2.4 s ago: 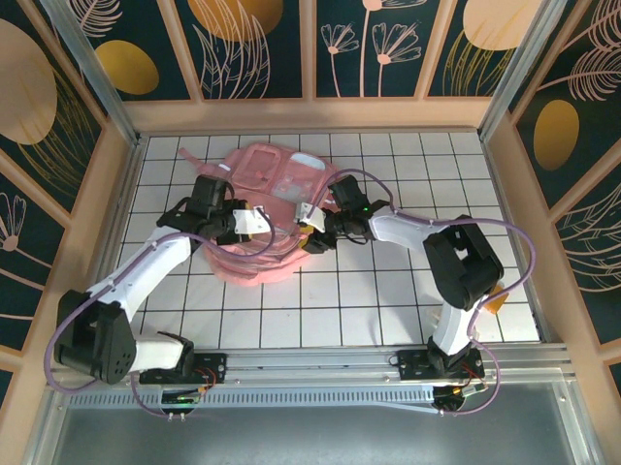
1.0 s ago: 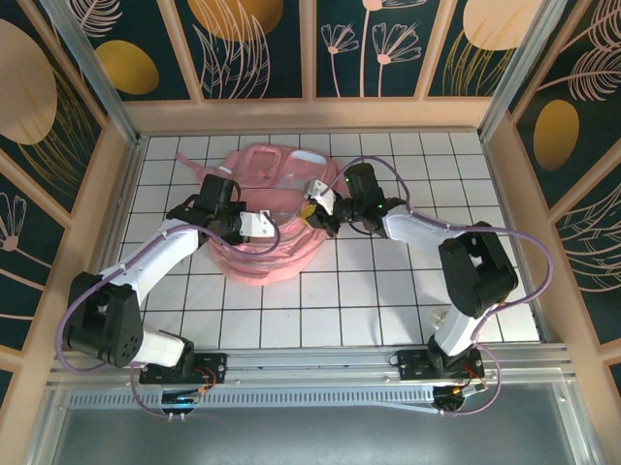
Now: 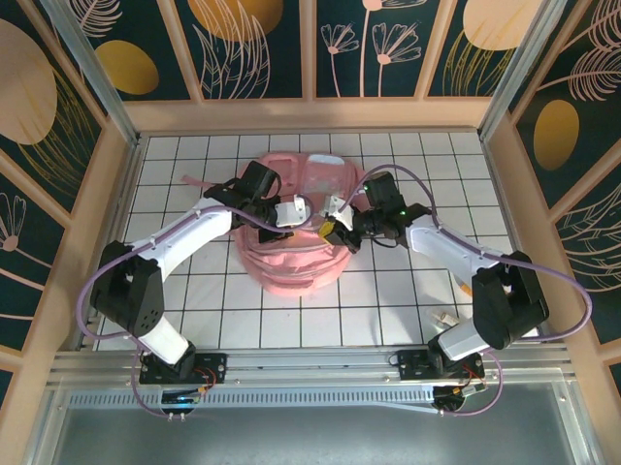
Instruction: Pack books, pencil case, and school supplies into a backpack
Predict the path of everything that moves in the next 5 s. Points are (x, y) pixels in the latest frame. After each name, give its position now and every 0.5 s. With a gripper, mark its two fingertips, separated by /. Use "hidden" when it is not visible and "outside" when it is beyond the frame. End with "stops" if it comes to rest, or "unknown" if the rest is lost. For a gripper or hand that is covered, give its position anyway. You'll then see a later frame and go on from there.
pink backpack: (297, 221) (301, 218) (312, 221) (313, 221) (313, 220) (310, 220) (308, 219) stops
robot's left gripper: (294, 229)/(294, 230) (294, 226)/(294, 226) (309, 229)/(309, 229) (311, 228)/(311, 228) (314, 222)/(313, 231) (298, 238)/(312, 256) (309, 222)/(319, 228) (307, 227)/(316, 233) (299, 229)/(309, 233) (307, 237)/(307, 237) (266, 230)/(266, 230)
robot's right gripper: (317, 231)/(317, 231) (307, 232)/(307, 231) (328, 247)/(327, 233) (343, 231)/(342, 216) (335, 219)/(335, 219) (326, 211)/(326, 211) (322, 214)/(322, 214) stops

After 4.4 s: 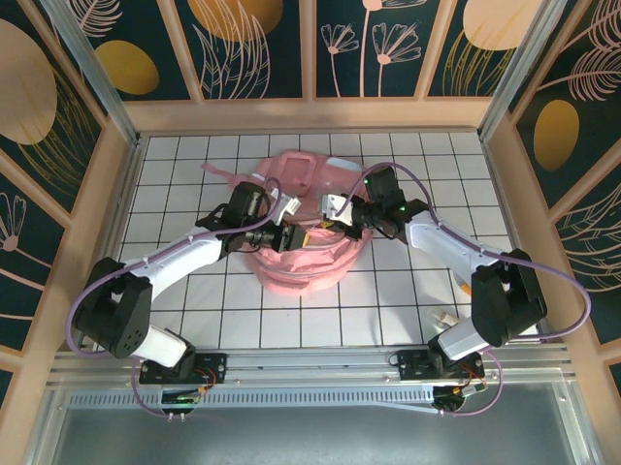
pink backpack: (305, 219) (305, 220) (301, 227) (305, 227) (310, 227) (309, 231) (312, 244) (312, 235) (311, 226) (310, 209) (310, 208)
robot's left gripper: (305, 237)/(308, 239) (284, 229)/(284, 229) (242, 220)/(242, 220) (251, 214)/(251, 215) (254, 216)/(254, 217) (248, 215)/(248, 215) (254, 199)/(266, 225) (282, 207)/(290, 237) (296, 191)/(298, 193) (296, 170)/(298, 171) (309, 189)/(311, 191)
robot's right gripper: (320, 217)/(320, 217) (320, 213)/(320, 213) (318, 225)/(318, 225) (316, 230)/(316, 228) (296, 217)/(299, 205) (307, 210)/(308, 208) (310, 213)/(311, 210) (313, 207)/(313, 204) (326, 182)/(356, 159) (461, 232)/(470, 266) (492, 281)/(481, 310)

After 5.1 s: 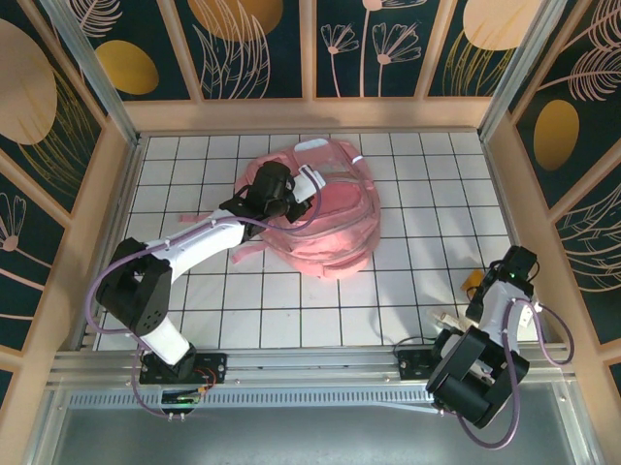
pink backpack: (310, 208) (310, 208) (310, 209) (309, 210) (309, 211) (309, 211) (309, 211) (312, 213) (318, 216) (324, 221) (329, 220)
orange notebook: (484, 290) (484, 288) (484, 287) (485, 287) (485, 287) (486, 285) (488, 276) (413, 243) (337, 210) (335, 203) (331, 203)
robot's right gripper: (494, 280)/(482, 308) (493, 289)/(490, 297) (499, 282)/(499, 282) (494, 284)/(484, 311) (492, 288)/(487, 309) (499, 278)/(495, 297) (503, 281)/(503, 281) (446, 190)/(446, 190) (348, 196)/(348, 196) (351, 192)/(351, 192) (337, 179)/(342, 203)

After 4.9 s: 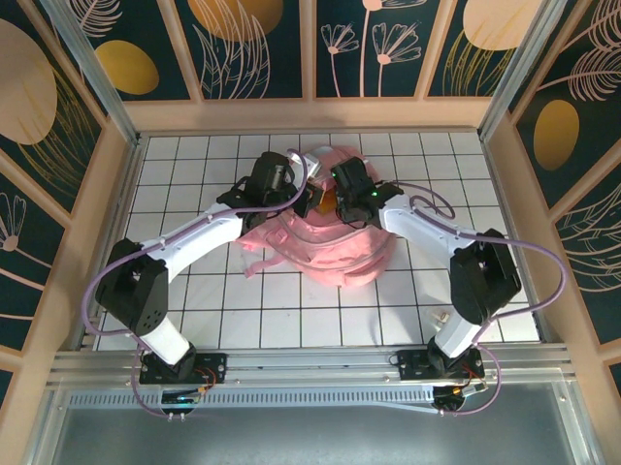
pink backpack: (327, 219) (337, 225) (318, 208) (293, 194) (287, 193) (283, 196) (280, 199) (280, 199) (282, 200) stops
orange notebook: (329, 201) (341, 209) (318, 191) (294, 179) (289, 179) (287, 182) (287, 184) stops
clear pencil case: (452, 323) (452, 323) (452, 323) (452, 323) (452, 323) (452, 314) (452, 300) (453, 300) (451, 291) (414, 256) (375, 234)
robot's left gripper: (322, 190)/(323, 191) (323, 183)/(325, 184) (297, 164)/(299, 165) (272, 162)/(274, 162) (272, 163)/(274, 164) (270, 169)/(272, 169) (270, 175)/(272, 175) (275, 176)/(277, 176) (275, 178)/(277, 178) (277, 179)/(279, 179) (281, 179)/(283, 180)
robot's right gripper: (339, 187)/(342, 198) (364, 193)/(373, 223) (438, 200)/(443, 231) (471, 275)/(467, 309) (466, 294)/(460, 323) (465, 283)/(464, 302) (467, 267)/(464, 301) (469, 288)/(461, 318) (466, 288)/(463, 303) (429, 247)/(431, 261) (333, 184)/(338, 196)

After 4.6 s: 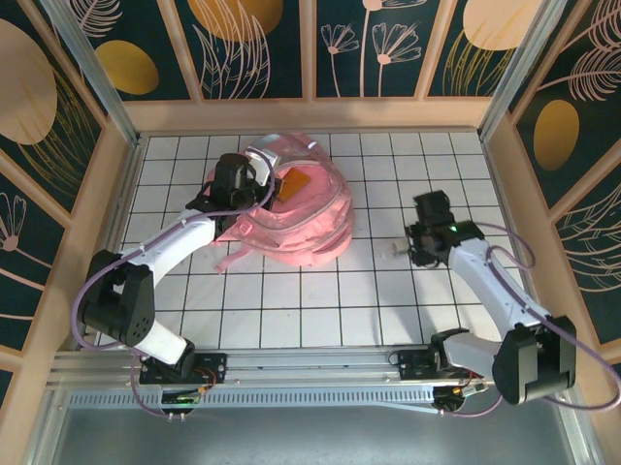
pink backpack: (281, 201) (286, 204) (290, 208) (294, 211) (294, 211) (294, 211) (293, 210) (295, 209) (294, 208) (295, 207) (293, 203)
orange notebook: (289, 185) (290, 187) (291, 188) (292, 191) (294, 194) (295, 197) (302, 202) (306, 206) hidden hidden hidden
clear pencil case: (405, 248) (368, 231) (331, 214) (302, 201) hidden hidden hidden hidden hidden hidden hidden
robot's left gripper: (278, 178)/(280, 179) (282, 180)/(284, 180) (286, 179)/(288, 180) (290, 181)/(291, 182) (292, 182)/(293, 183) (293, 182)/(295, 183) (287, 177)/(298, 192) (258, 217)/(262, 238) (274, 213)/(274, 230) (296, 231)/(296, 232) (296, 207)/(296, 222)
robot's right gripper: (410, 231)/(413, 244) (318, 182)/(324, 194) (296, 170)/(307, 191) (311, 182)/(320, 200) (312, 192)/(313, 196) (300, 192)/(300, 192) (309, 187)/(311, 192) (352, 188)/(363, 201) (336, 184)/(353, 197) (337, 189)/(337, 189) (332, 171)/(333, 172)

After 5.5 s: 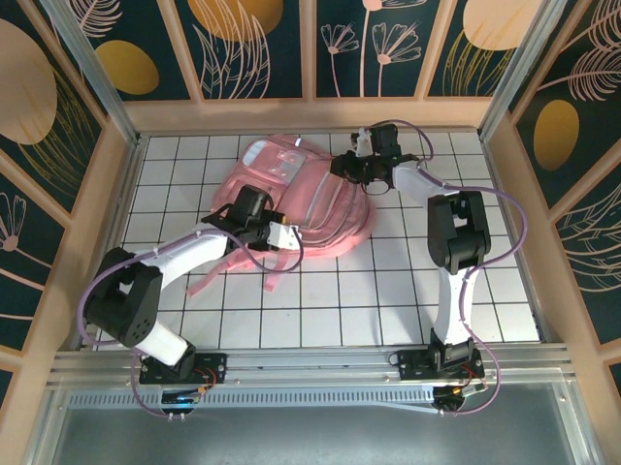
pink backpack: (292, 200) (292, 200) (292, 200) (293, 199) (299, 200) (306, 207) (309, 209) (307, 209) (301, 210) stops
robot's left gripper: (283, 223)/(281, 238) (292, 210)/(290, 222) (283, 210)/(280, 226) (288, 214)/(284, 228) (296, 218)/(296, 218) (307, 220)/(307, 221) (310, 219)/(310, 219) (309, 217)/(309, 217) (295, 224)/(295, 224) stops
robot's right gripper: (328, 165)/(333, 166) (345, 159)/(352, 161) (367, 169)/(375, 172) (369, 169)/(376, 173) (351, 192)/(359, 194) (315, 224)/(321, 224) (316, 214)/(325, 215) (328, 214)/(328, 214) (365, 200)/(365, 200) (334, 227)/(345, 222) (328, 230)/(334, 225)

